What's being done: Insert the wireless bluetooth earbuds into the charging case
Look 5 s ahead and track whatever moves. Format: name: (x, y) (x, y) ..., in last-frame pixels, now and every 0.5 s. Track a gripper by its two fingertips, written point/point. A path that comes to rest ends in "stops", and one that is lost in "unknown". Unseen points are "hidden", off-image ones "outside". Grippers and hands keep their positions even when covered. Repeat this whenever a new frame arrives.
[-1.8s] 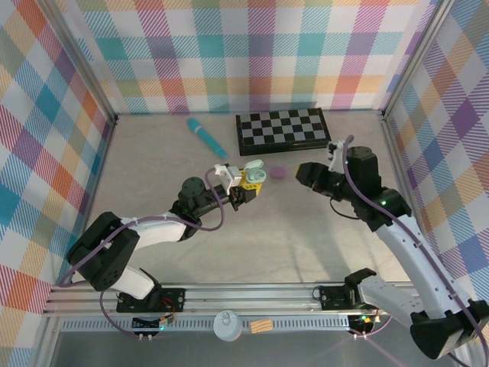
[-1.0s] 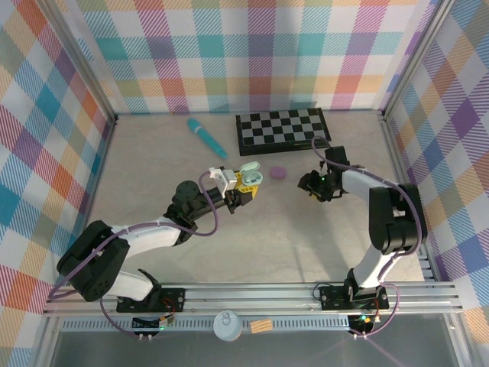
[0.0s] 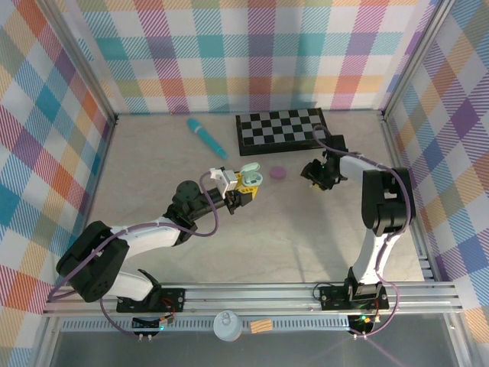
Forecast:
mint green charging case: (251, 175) (251, 175) (243, 180) (241, 182) (240, 184) (239, 184) (240, 185) (243, 183) (245, 177) stops
robot's left gripper: (251, 178)/(256, 186) (251, 178)/(256, 186) (243, 183)/(248, 191) (239, 186)/(244, 194) (239, 187)/(244, 195) (239, 187)/(244, 195) (239, 187)/(244, 195) (242, 189)/(247, 196) (245, 179)/(251, 186) stops
robot's right gripper: (305, 177)/(314, 183) (309, 174)/(318, 179) (307, 179)/(315, 178) (309, 182)/(315, 179) (310, 181)/(315, 178) (313, 183)/(317, 180) (314, 184)/(317, 182) (309, 176)/(313, 175) (289, 177)/(293, 176) (259, 171)/(263, 170) (250, 169)/(253, 168)

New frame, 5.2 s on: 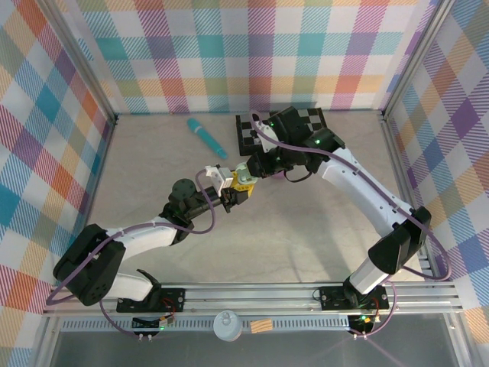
mint green charging case: (246, 174) (245, 173) (245, 172) (245, 172) (245, 173) (245, 174) (245, 175) (244, 176) (248, 178) (267, 182) (270, 191)
robot's left gripper: (247, 176)/(252, 183) (246, 175)/(251, 183) (246, 174)/(251, 182) (246, 174)/(251, 182) (246, 175)/(250, 183) (245, 174)/(250, 182) (245, 173)/(250, 181) (245, 173)/(250, 181) (241, 168)/(254, 189) (237, 185)/(251, 208) (236, 192)/(249, 215)
robot's right gripper: (250, 169)/(253, 168) (250, 171)/(253, 170) (249, 171)/(256, 169) (247, 160)/(261, 156) (243, 160)/(257, 155) (255, 168)/(268, 169) (248, 170)/(255, 180) (248, 168)/(249, 173) (252, 171)/(253, 174) (269, 179)/(272, 182) (271, 192)/(275, 195)

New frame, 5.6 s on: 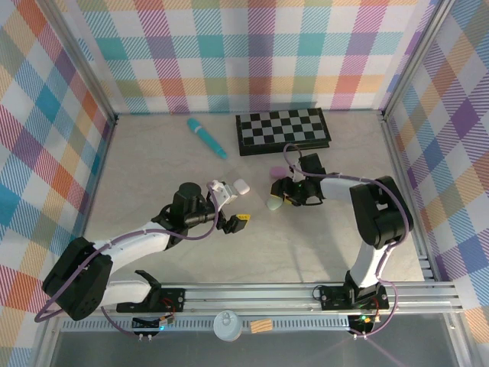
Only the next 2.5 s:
robot's left gripper: (235, 193)/(249, 215) (211, 173)/(234, 191) (159, 183)/(187, 187) (155, 186)/(181, 186) (155, 184)/(180, 182) (156, 183)/(181, 181)
robot's right gripper: (271, 194)/(281, 199) (289, 171)/(310, 175) (321, 177)/(348, 178) (330, 184)/(357, 186) (331, 178)/(357, 181) (323, 176)/(348, 177)

